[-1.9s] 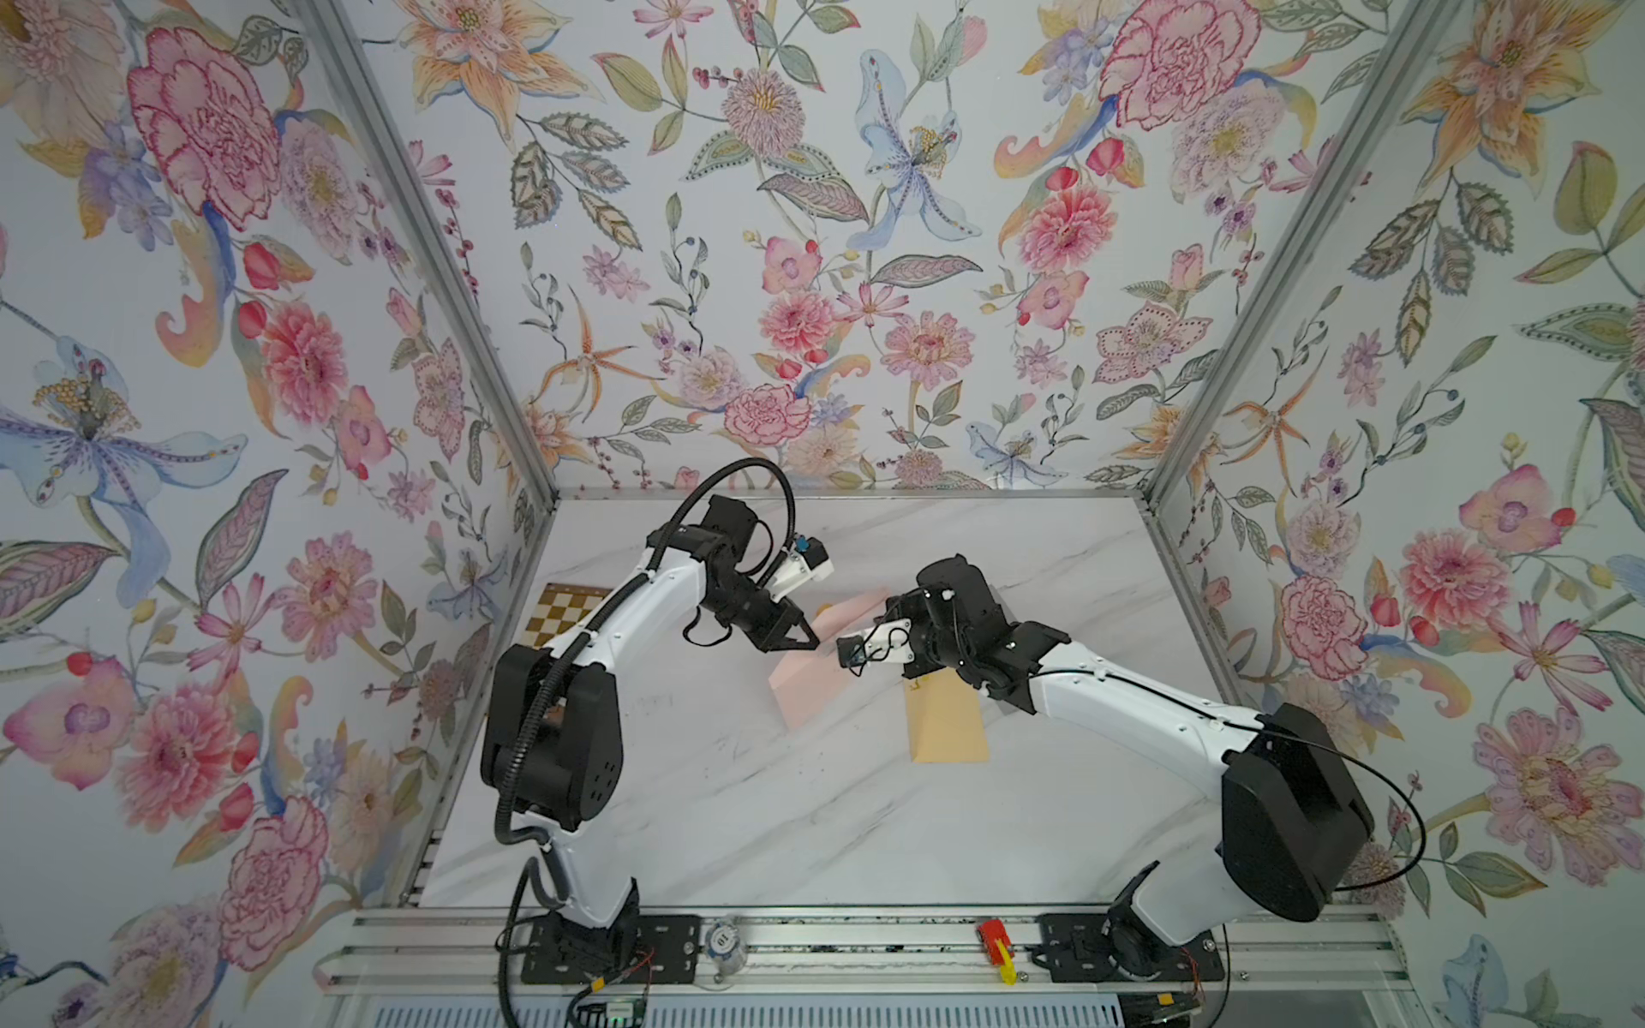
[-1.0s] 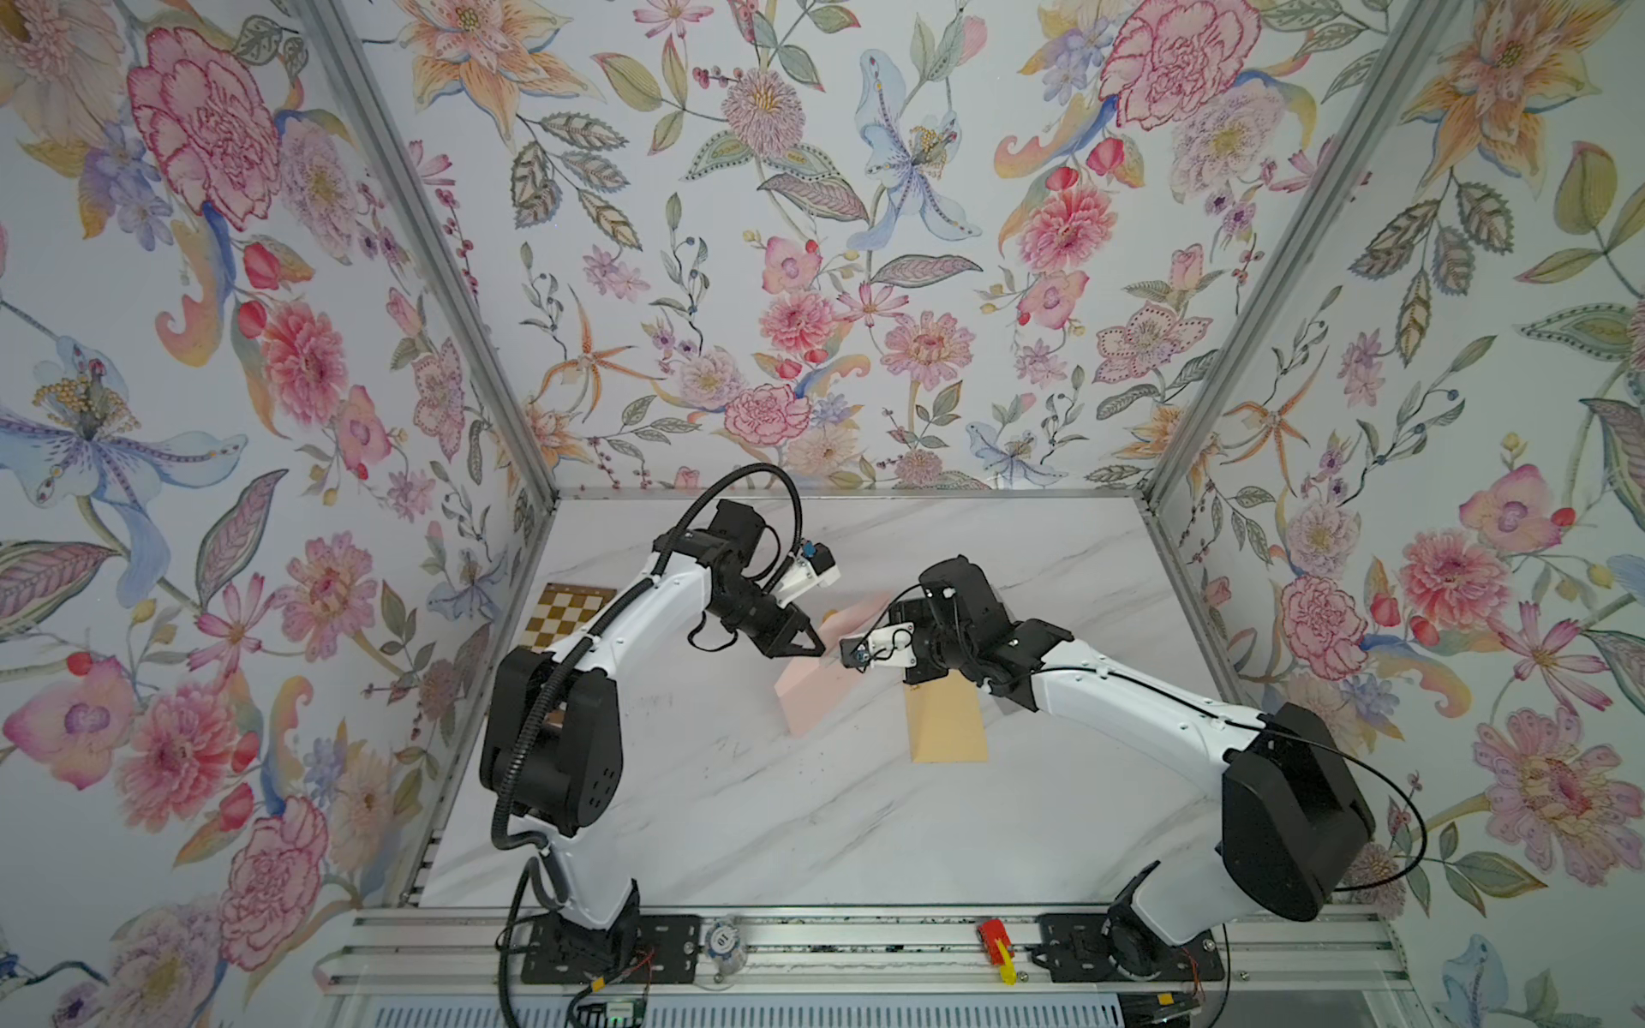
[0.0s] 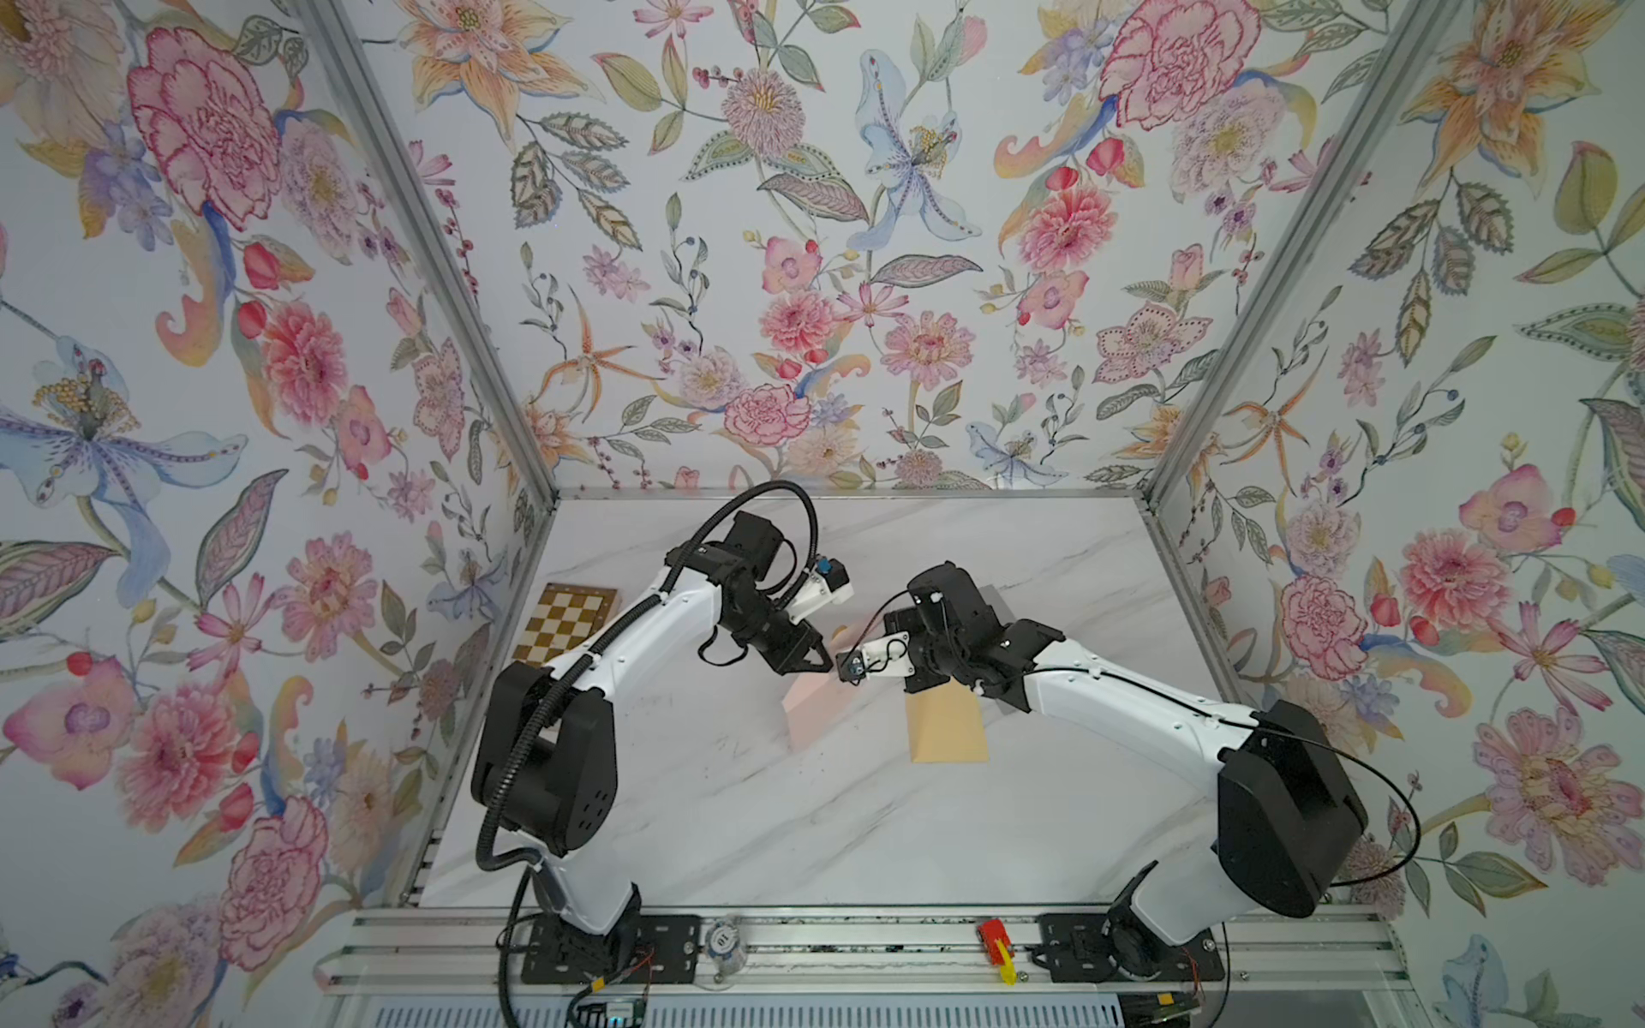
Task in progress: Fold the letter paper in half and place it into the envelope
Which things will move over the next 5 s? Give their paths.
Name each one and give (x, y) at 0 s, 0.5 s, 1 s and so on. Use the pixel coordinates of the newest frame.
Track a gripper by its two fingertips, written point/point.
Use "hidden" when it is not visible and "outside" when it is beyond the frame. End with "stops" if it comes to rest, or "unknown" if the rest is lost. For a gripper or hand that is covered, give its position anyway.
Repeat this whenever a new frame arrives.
robot's right gripper: (881, 641)/(880, 640) (875, 652)/(875, 651) (877, 646)/(877, 646) (878, 658)/(878, 657) (871, 658)/(871, 658) (865, 662)/(865, 661) (865, 673)/(865, 673) stops

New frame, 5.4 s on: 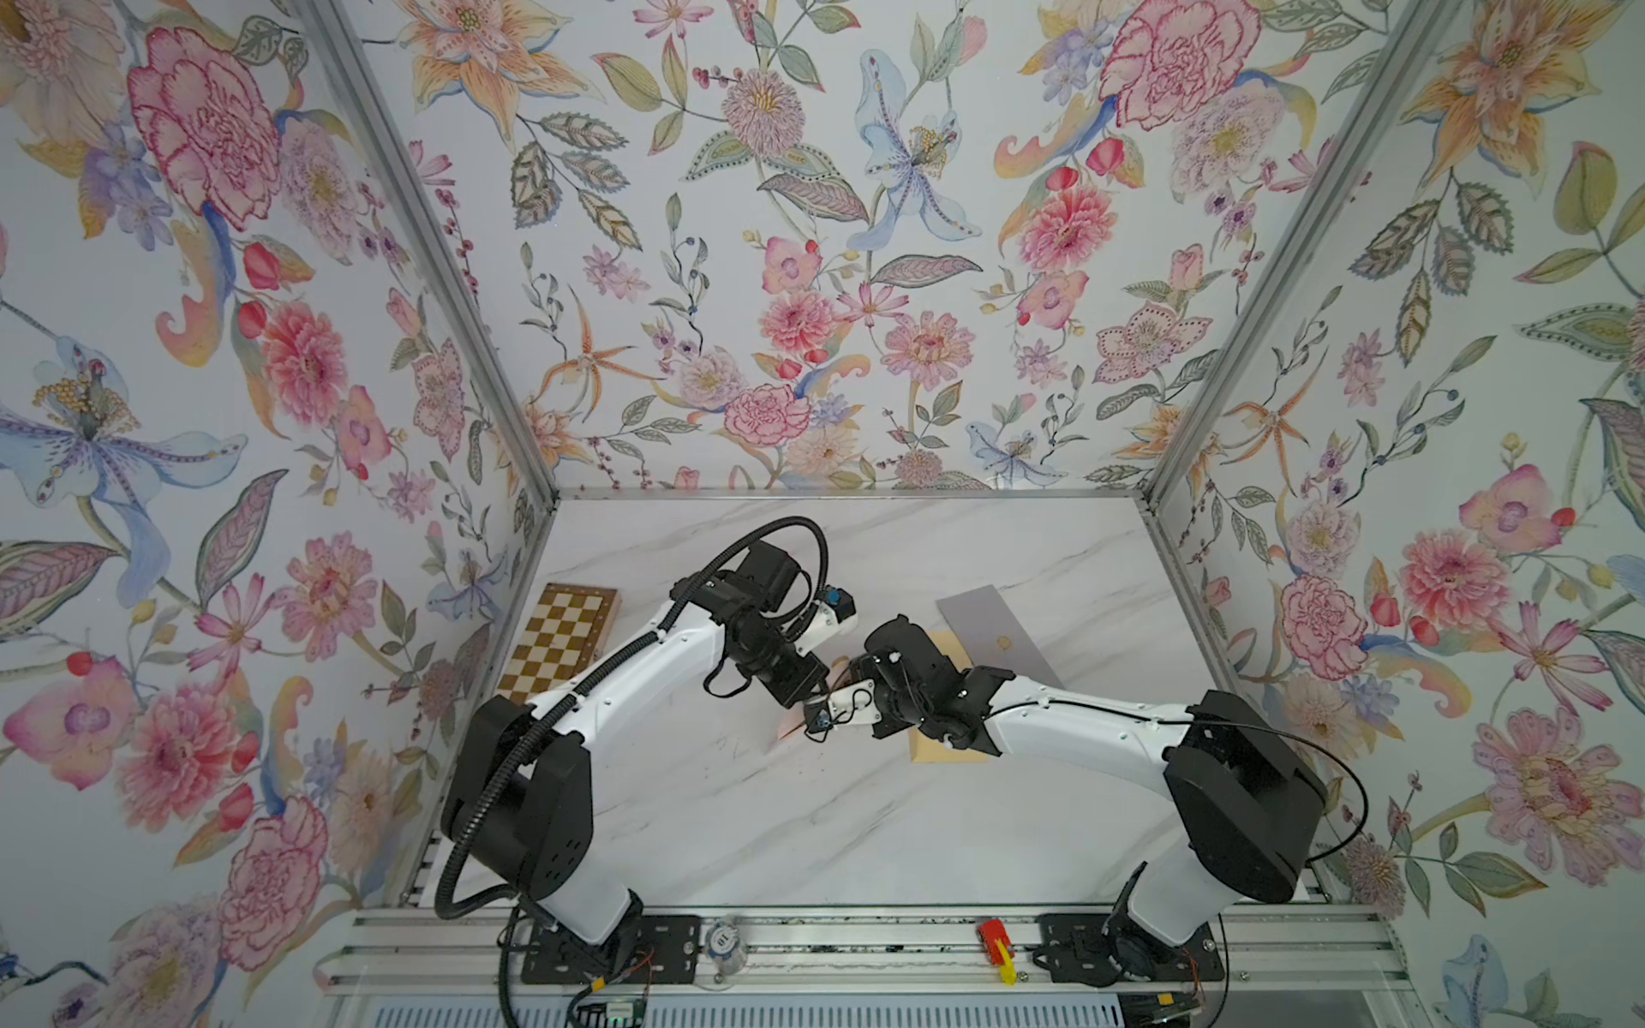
robot's left gripper: (826, 696)/(827, 696) (836, 696)/(837, 697) (833, 693)/(833, 694) (806, 682)/(807, 682) (780, 677)/(781, 677) (768, 678)/(778, 682) (734, 676)/(739, 677) (750, 698)/(755, 699) (775, 700)/(778, 700) stops
robot's right gripper: (849, 683)/(849, 683) (847, 694)/(847, 693) (853, 703)/(847, 676) (867, 677)/(870, 638) (843, 682)/(857, 657) (832, 685)/(845, 676) (835, 705)/(847, 697) (831, 725)/(842, 718) (811, 714)/(819, 711) (814, 702)/(820, 701) (799, 674)/(799, 674)

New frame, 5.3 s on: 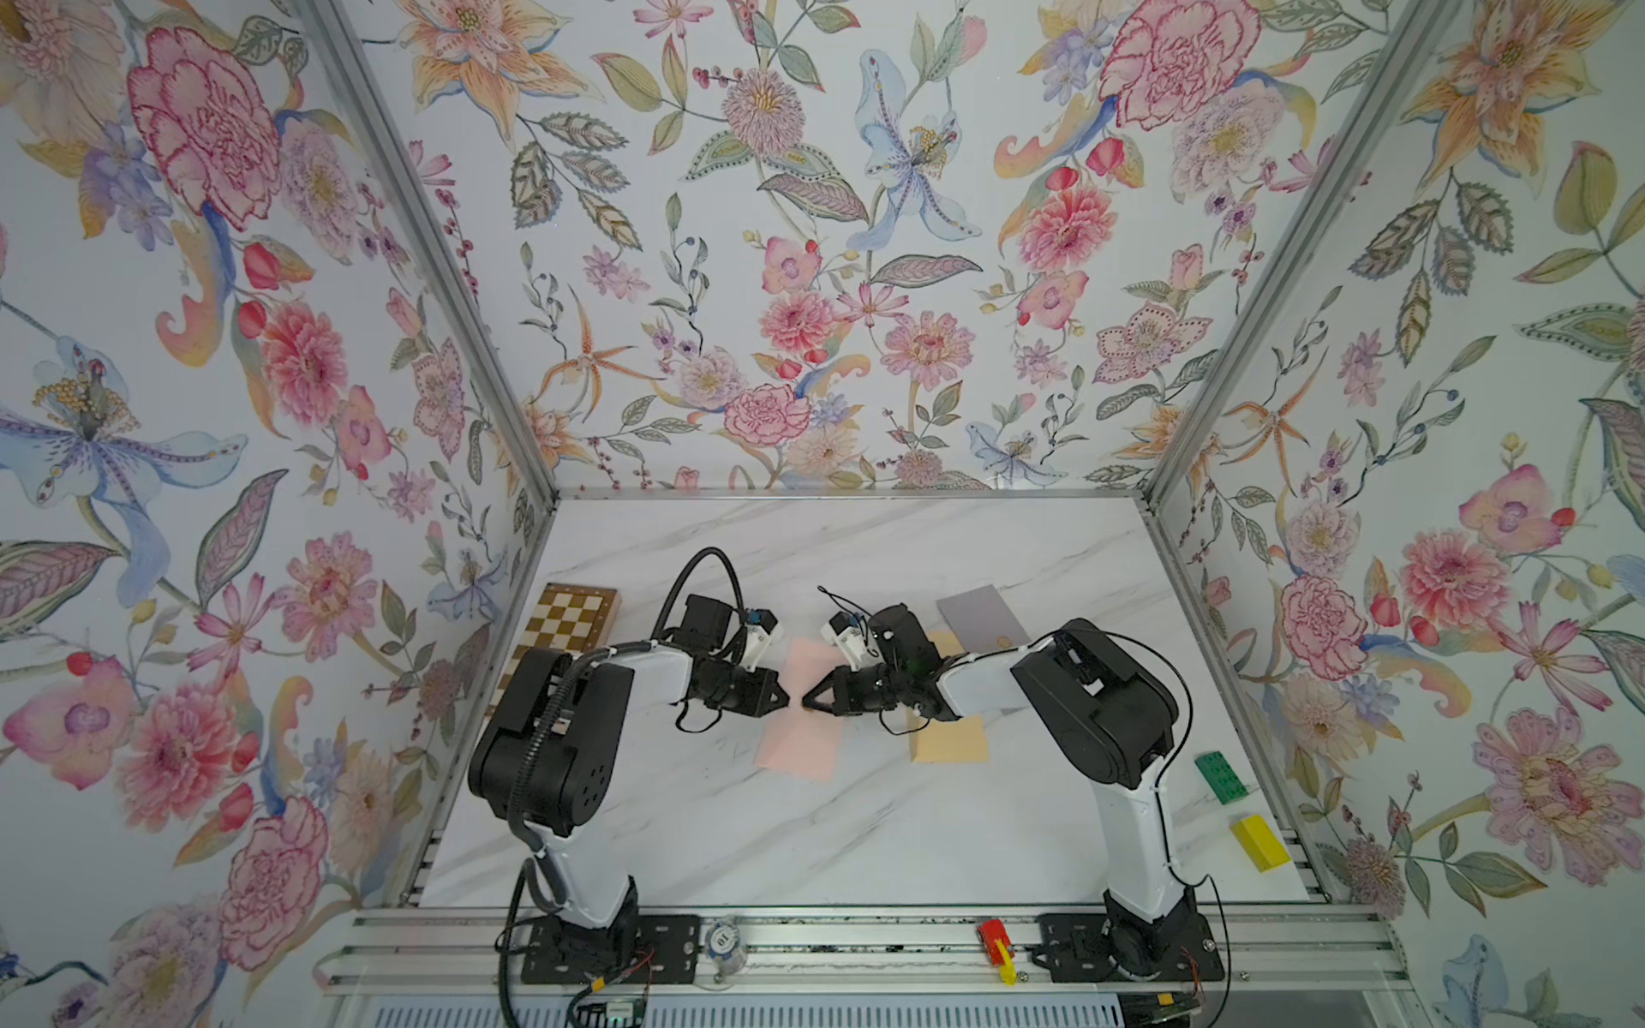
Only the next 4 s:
robot's left gripper: (786, 702)/(788, 703) (786, 702)/(789, 703) (786, 702)/(789, 703) (786, 702)/(789, 703) (755, 622)/(772, 628) (644, 583)/(714, 598) (614, 596)/(684, 606) (610, 640)/(676, 646) (596, 631)/(664, 631)
robot's right gripper: (805, 702)/(805, 702) (825, 703)/(825, 703) (800, 680)/(800, 680) (824, 690)/(825, 690) (823, 634)/(831, 628) (1035, 593)/(1056, 590) (1048, 655)/(1073, 652) (1046, 639)/(1079, 635) (1036, 638)/(1096, 632)

